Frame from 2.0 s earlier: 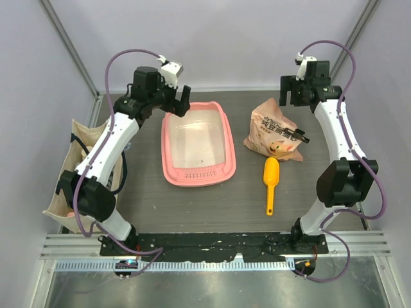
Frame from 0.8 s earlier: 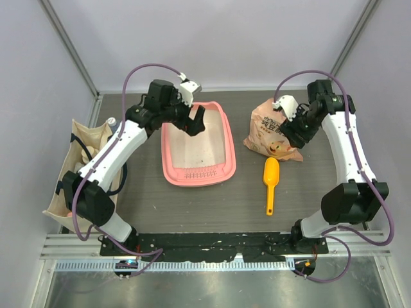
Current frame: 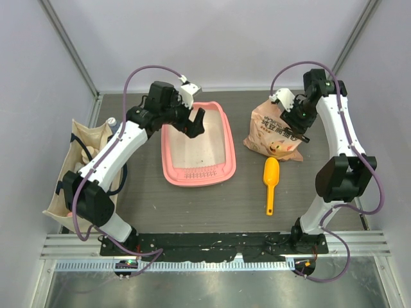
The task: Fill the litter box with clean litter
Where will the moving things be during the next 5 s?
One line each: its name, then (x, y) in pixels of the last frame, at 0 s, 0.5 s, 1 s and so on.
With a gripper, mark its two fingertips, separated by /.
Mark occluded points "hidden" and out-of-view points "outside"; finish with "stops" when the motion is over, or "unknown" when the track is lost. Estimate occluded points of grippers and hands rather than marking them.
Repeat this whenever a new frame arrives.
black bag clip: (297, 135) (297, 135) (297, 135) (297, 135) (298, 132) (313, 131) (324, 160) (318, 190) (317, 191) (315, 192) hidden
robot's left gripper: (189, 118)/(205, 131) (189, 118)/(205, 131) (189, 120)/(205, 132) (189, 121)/(205, 133) (190, 122)/(205, 134) (191, 122)/(206, 135) (191, 124)/(207, 137) (192, 125)/(207, 138) (196, 129)/(210, 142) stops
robot's right gripper: (296, 134)/(300, 126) (298, 134)/(302, 129) (298, 135)/(301, 130) (298, 138)/(301, 132) (299, 135)/(301, 131) (309, 131)/(312, 126) (332, 170)/(337, 168) (321, 192)/(325, 192) (317, 180)/(330, 181) (287, 178)/(294, 169) (260, 183)/(265, 173)

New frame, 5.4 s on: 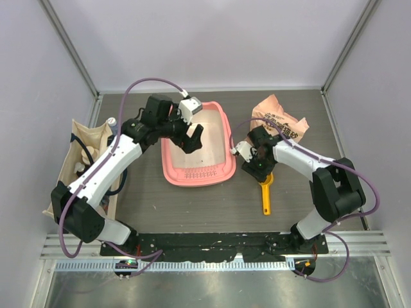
yellow plastic scoop: (266, 184) (268, 187) (271, 191) (268, 189) (263, 186) (260, 183) (260, 181) (262, 181) (259, 172) (251, 157) (246, 157)
robot's left gripper: (188, 131)/(202, 146) (187, 133)/(201, 148) (187, 136)/(201, 150) (187, 142)/(198, 159) (197, 153)/(206, 170) (193, 152)/(203, 170) (191, 154)/(201, 172) (190, 154)/(200, 173) (204, 145)/(214, 164) (226, 137)/(239, 148) (231, 138)/(238, 141)
robot's right gripper: (260, 181)/(265, 172) (265, 185)/(271, 174) (274, 190)/(278, 180) (280, 187)/(283, 176) (281, 196)/(287, 187) (265, 183)/(272, 175) (257, 180)/(269, 173) (261, 173)/(265, 171) (267, 165)/(267, 165) (253, 146)/(253, 146) (248, 146)/(248, 146)

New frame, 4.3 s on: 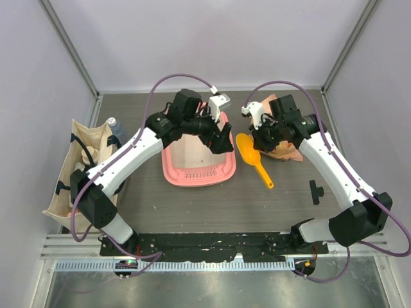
yellow plastic scoop: (252, 157) (248, 157) (243, 152) (237, 131) (236, 123) (237, 131) (235, 138) (234, 137) (233, 138) (227, 136) (226, 126)
robot's left gripper: (222, 134)/(234, 149) (229, 139)/(240, 145) (234, 137)/(234, 138) (218, 113)/(218, 113) (219, 110)/(220, 110) (211, 105)/(215, 116) (214, 138)/(216, 148) (217, 136)/(219, 145) (224, 140)/(225, 145) (216, 138)/(217, 139) (216, 133)/(217, 134)
robot's right gripper: (256, 147)/(256, 147) (250, 145)/(250, 145) (247, 144)/(247, 144) (257, 139)/(273, 123) (250, 143)/(253, 138) (250, 148)/(251, 141) (255, 144)/(255, 137) (255, 141)/(255, 133) (254, 144)/(254, 137) (259, 127)/(273, 113) (251, 117)/(259, 114)

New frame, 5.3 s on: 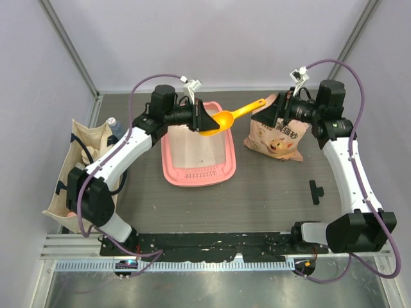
yellow plastic scoop: (229, 118) (225, 130) (224, 143) (229, 124) (233, 109) (230, 117) (227, 142) (225, 147) (228, 145) (232, 142) (274, 106)
robot's left gripper: (218, 126)/(220, 126) (212, 129)/(213, 131) (211, 137)/(211, 139) (216, 127)/(217, 128) (224, 114)/(226, 114) (218, 118)/(220, 119) (215, 137)/(216, 140) (211, 140)/(212, 143) (215, 139)/(216, 142) (215, 135)/(217, 142) (215, 115)/(225, 136)
robot's right gripper: (253, 116)/(263, 111) (258, 125)/(264, 109) (253, 140)/(255, 123) (262, 92)/(272, 93) (254, 87)/(262, 91) (261, 99)/(271, 83) (251, 139)/(252, 121) (249, 158)/(248, 141) (241, 159)/(240, 149) (242, 158)/(241, 153) (281, 124)/(284, 122)

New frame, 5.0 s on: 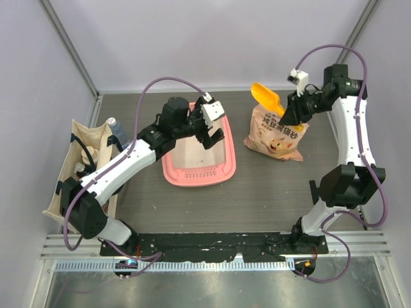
yellow plastic scoop: (274, 105) (275, 129) (240, 138) (234, 144) (235, 140) (239, 129) (243, 118) (245, 117) (247, 116) (265, 109) (327, 88)
robot's left gripper: (214, 116)/(224, 137) (227, 109)/(238, 126) (229, 127)/(230, 144) (225, 135)/(225, 135) (220, 144)/(220, 145) (230, 125)/(231, 125) (235, 125)/(235, 125) (239, 124)/(239, 124) (240, 123)/(241, 124) (234, 115)/(246, 121) (244, 91)/(256, 96)
robot's right gripper: (279, 124)/(282, 121) (278, 147)/(281, 147) (250, 149)/(252, 146) (250, 149)/(251, 144) (270, 111)/(279, 112) (264, 94)/(270, 97) (259, 92)/(264, 95) (257, 92)/(261, 95) (253, 93)/(257, 95) (271, 83)/(274, 84) (338, 66)/(343, 68)

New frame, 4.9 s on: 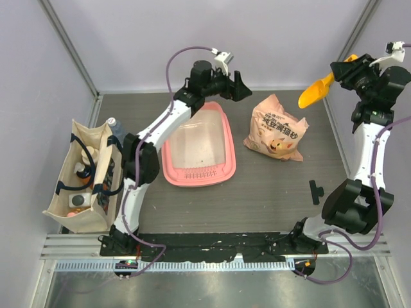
yellow plastic scoop: (324, 84) (338, 107) (326, 125) (322, 130) (317, 132) (317, 131) (328, 124) (337, 117) (332, 106) (327, 106) (321, 107)
robot's left gripper: (240, 88)/(253, 93) (258, 100)/(270, 103) (263, 102)/(267, 103) (262, 102)/(262, 102) (257, 94)/(262, 98) (266, 90)/(276, 100) (271, 108)/(271, 108) (264, 111)/(264, 111) (264, 95)/(275, 105) (273, 106)/(278, 115) (269, 101)/(269, 101)
robot's right gripper: (333, 64)/(338, 66) (346, 83)/(353, 85) (330, 104)/(336, 106) (329, 109)/(334, 111) (322, 112)/(326, 115) (320, 116)/(324, 119) (328, 117)/(333, 120) (351, 95)/(356, 98) (345, 84)/(349, 87) (341, 84)/(345, 87) (332, 84)/(335, 87)

